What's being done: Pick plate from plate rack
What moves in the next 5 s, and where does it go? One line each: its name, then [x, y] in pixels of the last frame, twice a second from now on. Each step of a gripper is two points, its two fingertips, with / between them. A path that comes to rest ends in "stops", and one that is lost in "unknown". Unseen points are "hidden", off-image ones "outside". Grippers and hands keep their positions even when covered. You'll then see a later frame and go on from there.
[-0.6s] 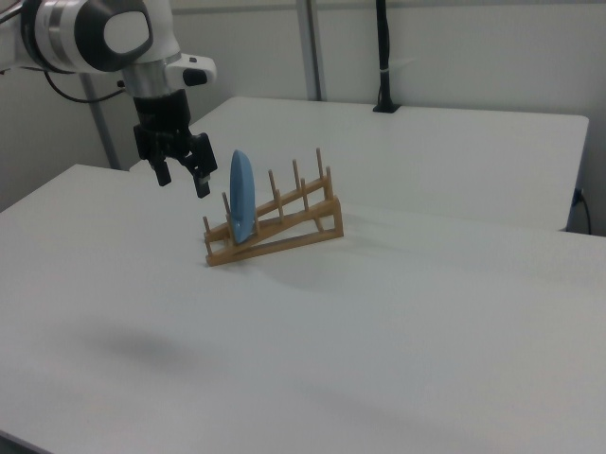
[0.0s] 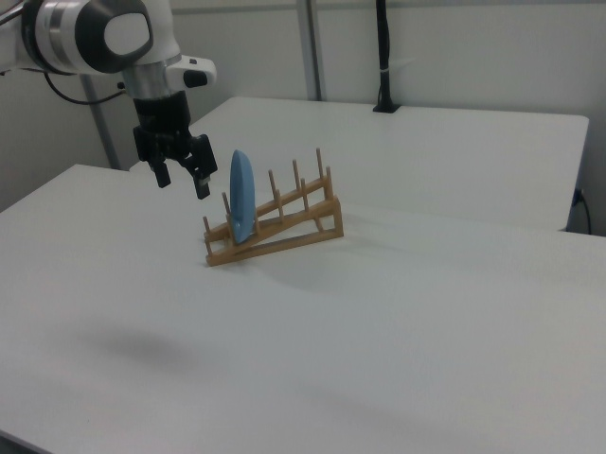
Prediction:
blue plate: [242, 197] [242, 197] [242, 197] [242, 195] [243, 189] [243, 182] [238, 176] [225, 183] [198, 236] [170, 290] [157, 322]
gripper: [204, 197]/[168, 187] [216, 171]/[178, 169] [246, 150]/[216, 158] [254, 169]/[239, 175] [250, 175]/[245, 178] [251, 171]/[249, 172] [263, 142]/[261, 143] [248, 167]/[246, 167] [219, 213]/[217, 213] [207, 271]/[204, 271] [217, 309]/[214, 310]

